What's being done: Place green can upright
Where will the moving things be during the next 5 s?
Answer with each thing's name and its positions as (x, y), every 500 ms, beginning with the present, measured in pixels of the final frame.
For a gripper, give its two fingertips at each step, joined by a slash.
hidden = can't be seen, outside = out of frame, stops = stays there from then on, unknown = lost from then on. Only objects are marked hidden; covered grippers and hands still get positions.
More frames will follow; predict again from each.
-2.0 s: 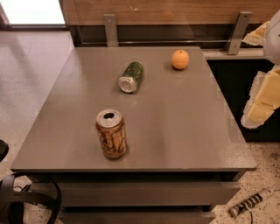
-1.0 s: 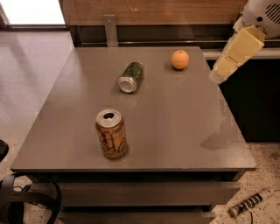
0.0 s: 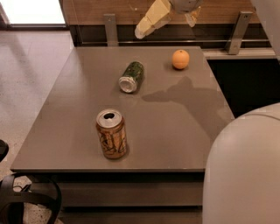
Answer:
robot gripper: (138, 36)/(192, 25) (139, 36)/(193, 25) (135, 38)/(192, 30) (125, 42)/(185, 39) (113, 45)/(170, 48) (104, 46)/(160, 53) (99, 45)/(155, 54) (99, 45)/(154, 58) (98, 45)/(153, 59) (100, 53)/(152, 66) (103, 59)/(154, 72)

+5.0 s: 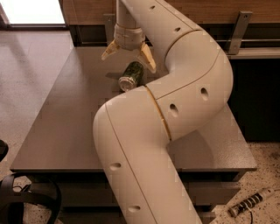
green can: (132, 77) (132, 77) (132, 77) (131, 77) (130, 76) (128, 75) (128, 75) (138, 74) (151, 73) (170, 67) (189, 53)
robot gripper: (103, 59)/(154, 72) (107, 62)/(157, 75) (107, 65)/(157, 77) (113, 72)/(148, 80) (117, 74)/(142, 81) (118, 74)/(140, 80) (118, 73)/(140, 80) (128, 72)/(150, 79) (141, 69)/(163, 77) (159, 63)/(182, 69) (174, 45)/(200, 51)

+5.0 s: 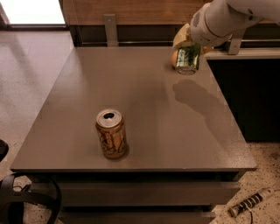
green can: (189, 53) (191, 43) (190, 43) (189, 41) (199, 41) (212, 43) (220, 47) (211, 47) (201, 47) (189, 48) (173, 55)
robot gripper: (174, 45)/(200, 51) (176, 35)/(201, 40) (175, 36)/(201, 40) (176, 35)/(199, 35) (188, 34)/(208, 35) (203, 34)/(220, 36) (212, 38)/(227, 39) (201, 39)/(217, 38) (190, 40)/(208, 38) (178, 44)/(196, 39) (161, 53)/(180, 45)

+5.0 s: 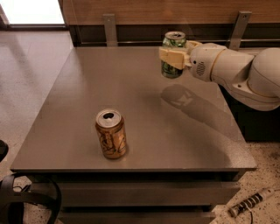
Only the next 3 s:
green can: (173, 55) (156, 60) (143, 65) (140, 74) (138, 77) stops
robot gripper: (161, 53)/(180, 45) (143, 58)/(162, 50) (129, 63)/(149, 55) (127, 72)/(146, 63) (126, 75)/(145, 66) (124, 76)/(145, 66) (122, 77)/(145, 67)

